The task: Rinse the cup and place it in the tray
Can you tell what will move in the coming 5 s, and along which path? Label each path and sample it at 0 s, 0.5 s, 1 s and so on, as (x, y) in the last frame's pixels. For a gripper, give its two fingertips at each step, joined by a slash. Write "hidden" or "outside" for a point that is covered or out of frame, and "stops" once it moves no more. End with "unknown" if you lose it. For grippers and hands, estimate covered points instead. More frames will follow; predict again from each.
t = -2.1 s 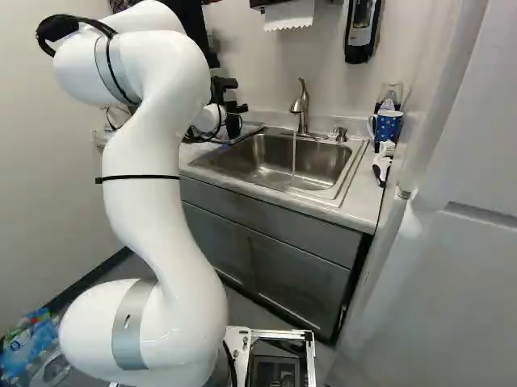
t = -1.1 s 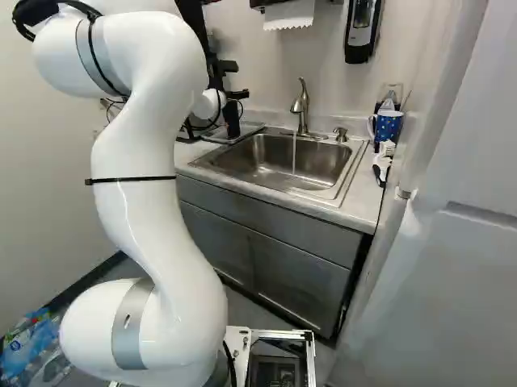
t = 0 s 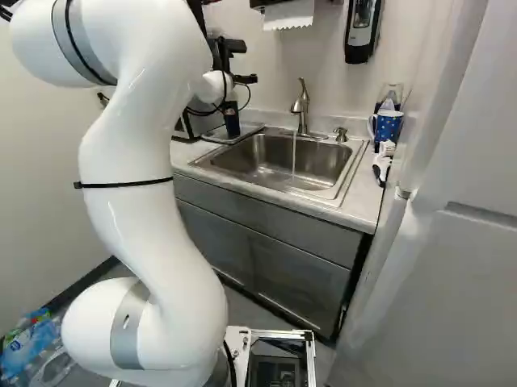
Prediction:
black robot gripper: (256, 78)/(222, 77) (262, 72)/(227, 71) (267, 65)/(232, 64) (271, 59)/(235, 58) (280, 60)/(245, 59) (291, 63)/(255, 62) (299, 68)/(265, 67) (303, 73)/(269, 72) (302, 79)/(268, 77) stops

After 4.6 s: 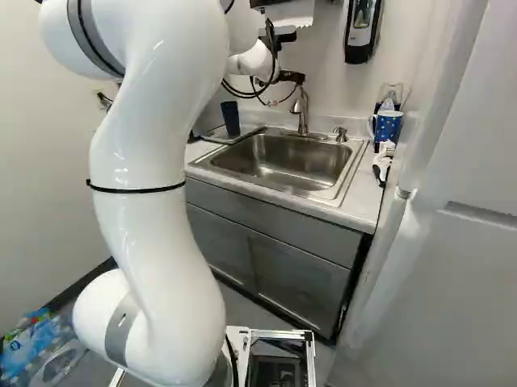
black robot gripper: (302, 81)/(268, 79) (307, 80)/(272, 78) (312, 80)/(275, 77) (314, 88)/(276, 86) (312, 105)/(272, 103) (306, 131)/(265, 126) (304, 134)/(263, 129) (301, 137)/(261, 132) stops

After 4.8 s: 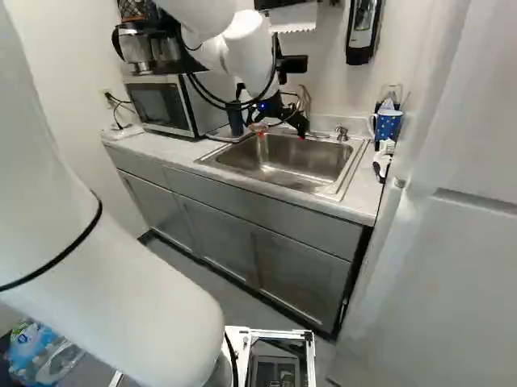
metal faucet handle: (305, 91) (313, 90) (320, 88) (319, 87) (309, 86) hidden hidden hidden hidden hidden hidden

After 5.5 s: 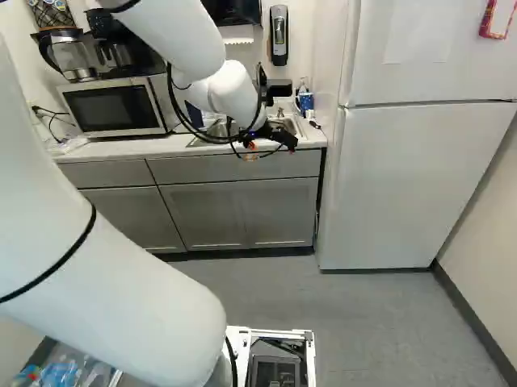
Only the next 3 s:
black robot gripper: (291, 152)/(251, 147) (284, 159)/(245, 155) (275, 168)/(235, 165) (267, 177)/(227, 175) (262, 183)/(221, 182) (259, 186)/(218, 186) (258, 187)/(217, 186)

